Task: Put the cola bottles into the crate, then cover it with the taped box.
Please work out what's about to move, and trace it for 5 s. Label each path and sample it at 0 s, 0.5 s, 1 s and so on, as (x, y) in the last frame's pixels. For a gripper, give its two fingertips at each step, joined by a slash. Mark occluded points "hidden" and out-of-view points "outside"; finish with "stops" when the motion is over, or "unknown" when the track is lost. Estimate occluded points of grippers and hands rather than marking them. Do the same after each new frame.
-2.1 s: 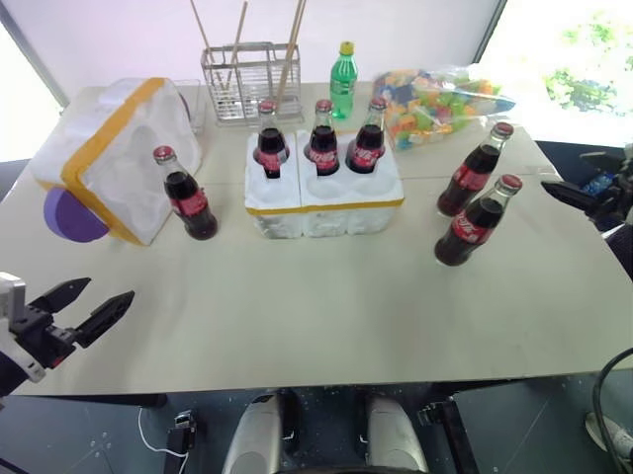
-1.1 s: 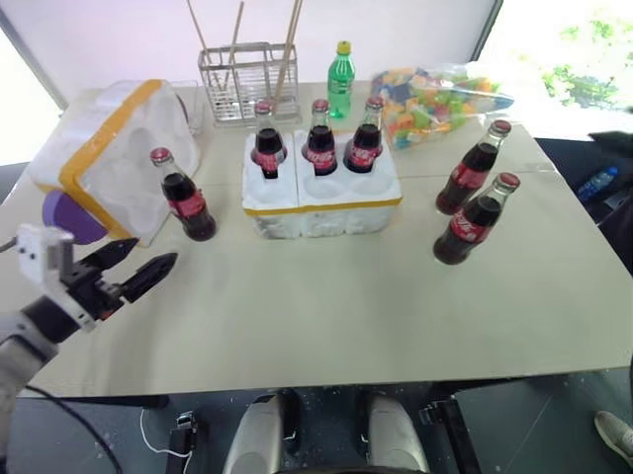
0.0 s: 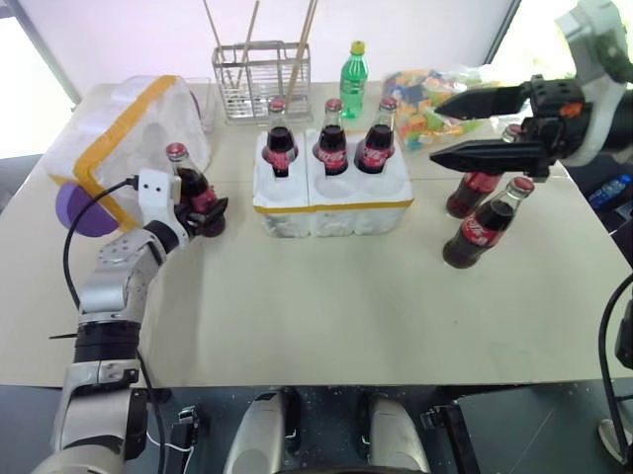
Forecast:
glass cola bottle: (197, 193) (206, 138) (278, 129) (280, 145) (281, 164) (282, 179) (285, 179) (288, 180) (286, 180) (271, 180) (275, 179)
glass cola bottle: (484, 226) (488, 227) (482, 226) (485, 227) (486, 228) (487, 228) (488, 229) (489, 230) (489, 206) (459, 115) (342, 151)
left gripper: (193, 195)/(228, 199) (218, 146)/(248, 160) (286, 137)/(309, 152) (281, 129)/(301, 150) (273, 117)/(290, 146) (282, 130)/(290, 176) (302, 159)/(312, 203) (322, 187)/(334, 230) (326, 201)/(340, 243) (287, 189)/(309, 225) (267, 186)/(295, 221)
right gripper: (434, 110)/(428, 157) (438, 117)/(430, 162) (433, 120)/(418, 164) (468, 110)/(449, 152) (507, 99)/(484, 142) (557, 111)/(532, 148) (536, 153)/(504, 180) (515, 196)/(476, 212) (495, 199)/(457, 204) (457, 110)/(422, 123) (349, 150)/(316, 165)

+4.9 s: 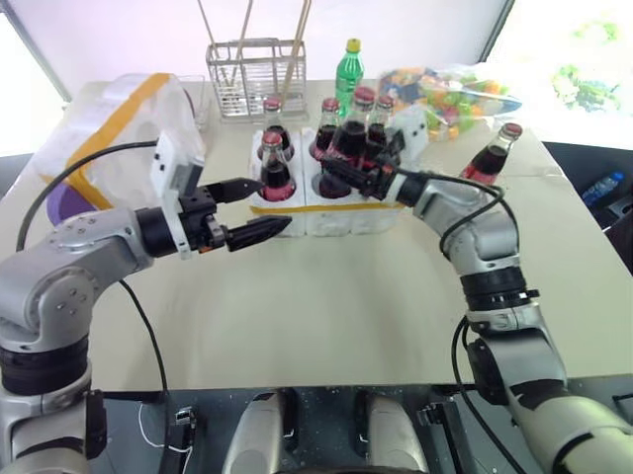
glass cola bottle: (346, 146) (326, 171) (330, 174) (334, 176) (334, 177) (331, 176) (329, 176) stops
glass cola bottle: (481, 174) (474, 174) (477, 174) (481, 175) (461, 166) (428, 150) (393, 150) (376, 174) stops
left gripper: (265, 185)/(293, 219) (275, 193)/(303, 228) (306, 193)/(330, 231) (337, 194)/(357, 234) (336, 193)/(357, 231) (326, 190)/(350, 227) (318, 187)/(344, 223) (305, 188)/(331, 223) (110, 175)/(155, 208) (14, 200)/(68, 216) (71, 192)/(104, 211)
right gripper: (351, 148)/(319, 160) (338, 156)/(304, 183) (411, 165)/(376, 182) (483, 175)/(448, 182) (473, 167)/(438, 174) (436, 150)/(401, 161) (398, 149)/(363, 164) (385, 156)/(352, 185) (471, 86)/(452, 131) (433, 101)/(430, 159) (435, 102)/(427, 164)

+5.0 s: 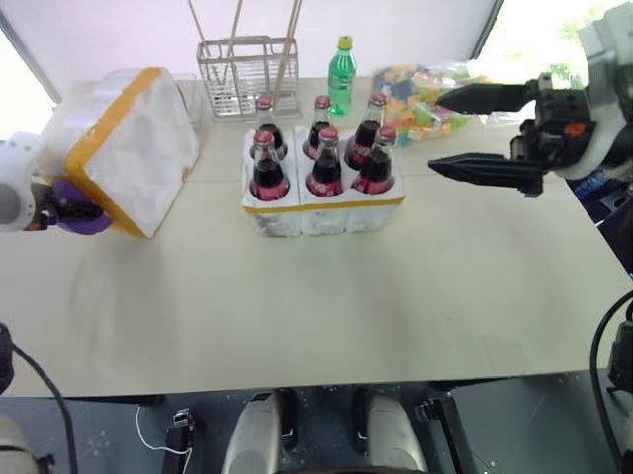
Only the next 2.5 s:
white foam box with yellow tape: (119, 149) (115, 130) (221, 34) (311, 66) (321, 101) (331, 136)
left gripper: (71, 192)/(104, 211) (65, 176)/(95, 194) (141, 73)/(160, 90) (199, 81)/(208, 107) (211, 101)/(214, 133) (222, 121)/(221, 160)
right gripper: (435, 102)/(427, 164) (446, 109)/(435, 168) (468, 114)/(449, 165) (475, 124)/(453, 170) (478, 137)/(455, 181) (481, 151)/(457, 192)

